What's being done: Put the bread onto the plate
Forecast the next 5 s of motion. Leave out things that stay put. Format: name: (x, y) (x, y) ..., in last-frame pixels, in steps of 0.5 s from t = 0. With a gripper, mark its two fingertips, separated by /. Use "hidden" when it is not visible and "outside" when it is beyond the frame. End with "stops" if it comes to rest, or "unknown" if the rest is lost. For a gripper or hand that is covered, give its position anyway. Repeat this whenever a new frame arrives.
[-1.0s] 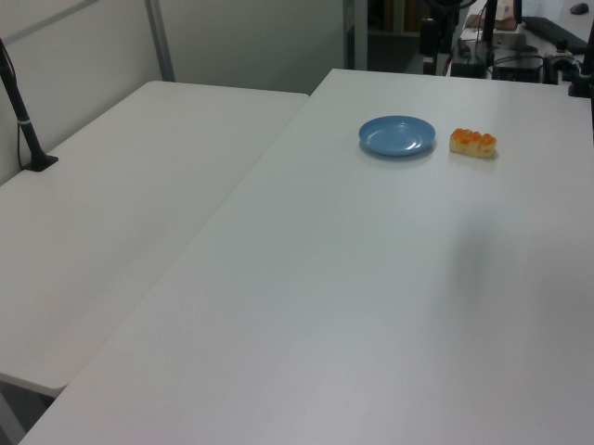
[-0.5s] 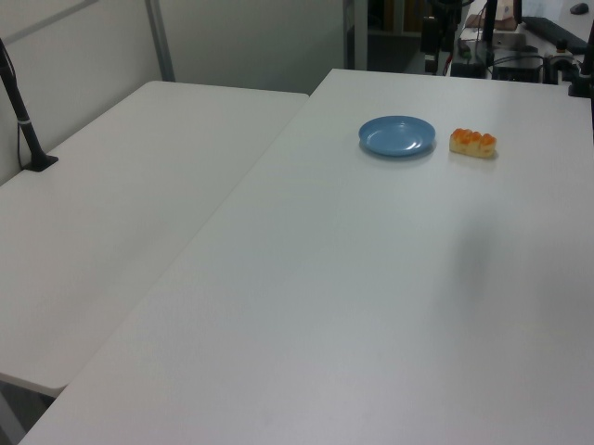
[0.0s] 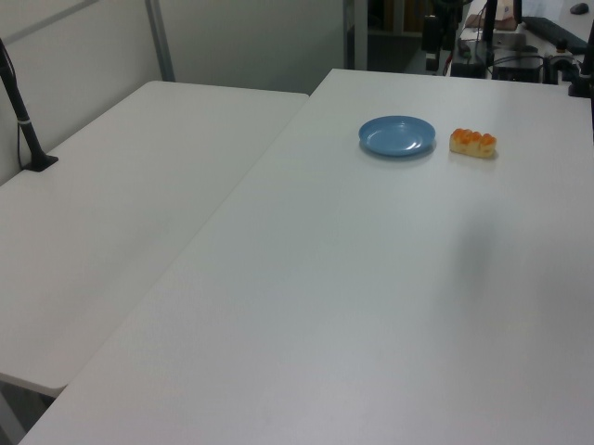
golden bread loaf: (472, 144) (472, 144) (472, 144) (472, 144) (472, 144) (471, 145) (461, 107) (424, 107) (400, 118) (389, 134) (389, 134)
gripper: (446, 52)/(431, 72) (474, 51)/(463, 69) (491, 92)/(478, 109) (490, 125)/(475, 142) (482, 133)/(467, 150) (475, 144)/(468, 152) (466, 108)/(461, 114) (427, 107)/(422, 115) (406, 110)/(400, 121) (398, 125)/(390, 141) (390, 101)/(377, 119)

